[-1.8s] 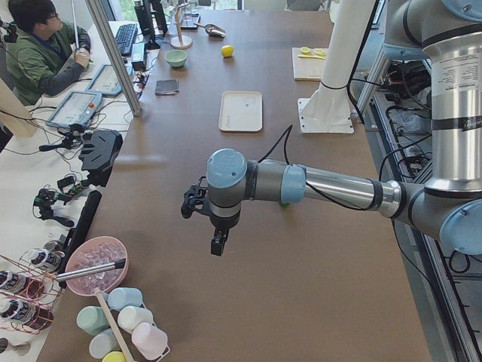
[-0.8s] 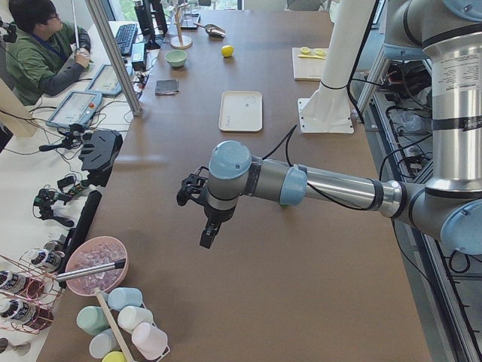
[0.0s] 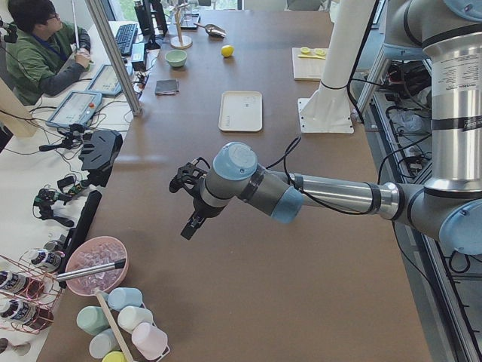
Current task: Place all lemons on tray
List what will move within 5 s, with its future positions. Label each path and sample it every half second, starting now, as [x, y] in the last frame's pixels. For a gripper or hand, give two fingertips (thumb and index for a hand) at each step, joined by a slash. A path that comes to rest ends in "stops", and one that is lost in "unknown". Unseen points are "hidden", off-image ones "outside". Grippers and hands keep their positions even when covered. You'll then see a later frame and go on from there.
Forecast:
hand on the left: [78, 51]/[83, 54] [78, 51]/[83, 54] [80, 50]/[85, 54] [83, 50]/[88, 54] [85, 50]/[91, 54] [96, 46]/[102, 47] [107, 41]/[115, 40] [118, 36]/[127, 32] [91, 29]/[92, 23] [61, 23]/[53, 13] [63, 16]/[57, 8]
robot's left gripper: [187, 235]/[204, 212] [194, 221]/[210, 201] [218, 212]/[232, 194] [245, 210]/[258, 194] [266, 208]/[281, 194] [273, 205]/[289, 191] [274, 205]/[290, 193] [278, 202]/[288, 194] [274, 185]/[282, 176] [258, 155]/[264, 145] [240, 129]/[245, 119]

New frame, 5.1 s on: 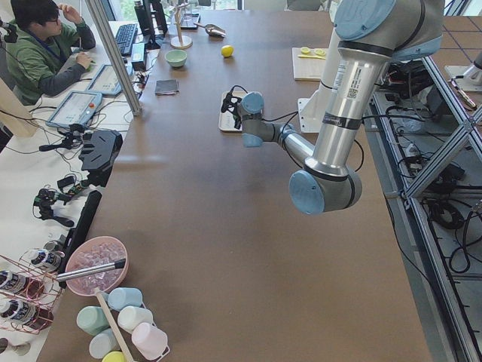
yellow lemon: [227, 51] [227, 51] [227, 51] [227, 51] [227, 51] [227, 51] [227, 51] [227, 51] [227, 51] [228, 58] [228, 69]
hand on the left: [64, 14]/[58, 7] [59, 12]/[53, 3] [59, 16]/[55, 8] [60, 20]/[57, 15] stops
robot's left gripper: [236, 125]/[241, 115] [226, 120]/[229, 111] [228, 121]/[233, 107] [218, 120]/[224, 104] [194, 138]/[204, 123] [177, 182]/[195, 166] [182, 201]/[200, 182] stops
robot's right gripper: outside outside outside outside outside [244, 3]/outside [234, 25]/[228, 19] [231, 41]/[225, 34] [231, 51]/[224, 44] [229, 55]/[224, 50] [225, 59]/[222, 55]

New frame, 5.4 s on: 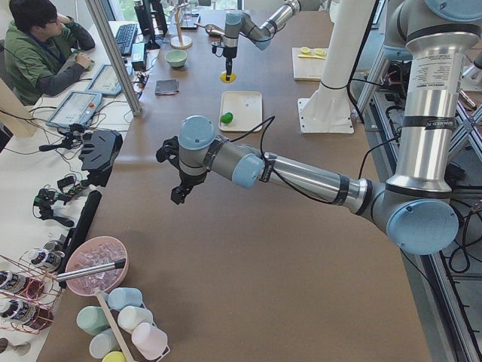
yellow lemon: [228, 77] [231, 88] [232, 96] stops
robot's left gripper: [182, 201]/[200, 182] [182, 201]/[200, 183] [182, 202]/[200, 183] [183, 204]/[201, 185] [200, 237]/[215, 215] [217, 264]/[228, 238] [226, 263]/[234, 236] [229, 262]/[237, 235] [232, 266]/[239, 238] [230, 261]/[237, 233] [235, 263]/[241, 235]
robot's right gripper: [226, 78]/[225, 74] [231, 95]/[232, 89] [229, 94]/[231, 86] [221, 79]/[221, 70] [216, 51]/[213, 44] [224, 26]/[220, 19] [241, 19]/[239, 12] [248, 11]/[245, 5] [253, 5]/outside stops

